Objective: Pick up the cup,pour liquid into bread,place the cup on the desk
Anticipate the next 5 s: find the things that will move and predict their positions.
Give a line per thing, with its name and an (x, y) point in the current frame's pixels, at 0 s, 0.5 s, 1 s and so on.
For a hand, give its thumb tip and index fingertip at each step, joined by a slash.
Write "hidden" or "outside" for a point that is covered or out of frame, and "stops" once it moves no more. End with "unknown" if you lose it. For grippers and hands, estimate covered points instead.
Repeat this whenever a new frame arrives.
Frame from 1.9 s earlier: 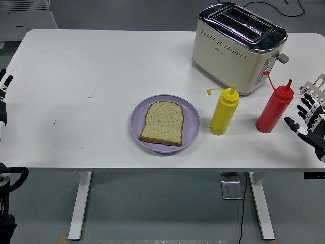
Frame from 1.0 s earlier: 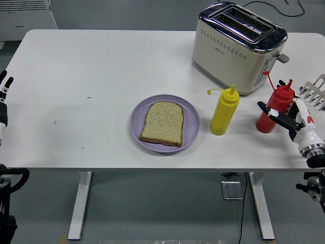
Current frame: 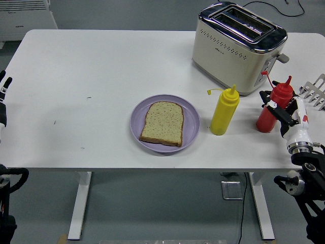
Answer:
red squeeze bottle: (274, 107) (282, 109) (289, 105) (296, 91) (308, 39) (265, 14) (223, 19) (226, 21) (224, 29) (212, 41) (215, 32)
left robot hand: (11, 78)/(4, 72) (10, 78)/(3, 71) (9, 78)/(2, 71) (9, 78)/(2, 72) (8, 79)/(2, 72) (7, 79)/(0, 73) (5, 79)/(0, 72) stops
right robot hand: (262, 93)/(264, 94) (267, 93)/(272, 96) (273, 88)/(279, 92) (278, 74)/(285, 76) (279, 29)/(290, 24) (235, 29)/(244, 13) (205, 43)/(200, 7) (208, 43)/(202, 10) (209, 50)/(200, 20) (201, 63)/(187, 36) (201, 54)/(190, 26)

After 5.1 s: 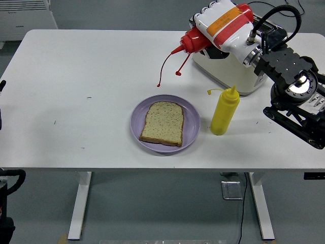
red squeeze bottle: (217, 29) (244, 7) (296, 13) (323, 49) (324, 81) (308, 99) (289, 104) (278, 106) (274, 106) (272, 107) (272, 109)
right robot hand: (201, 51)/(192, 22) (212, 21)/(218, 5) (270, 3)/(280, 0) (315, 19)/(323, 18) (308, 60)/(316, 60) (289, 82)/(296, 83) (272, 88)/(277, 89) (262, 89)/(267, 91) (260, 90)/(264, 89) (256, 93)/(261, 88) (258, 97)/(263, 92)

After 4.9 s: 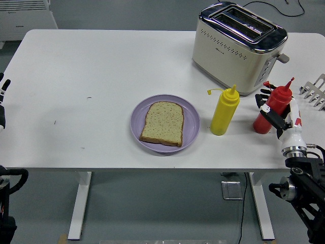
right robot hand: (257, 96)/(261, 90) (259, 103)/(269, 96) (258, 110)/(277, 102) (270, 117)/(285, 108) (310, 104)/(317, 97) outside outside outside outside outside outside

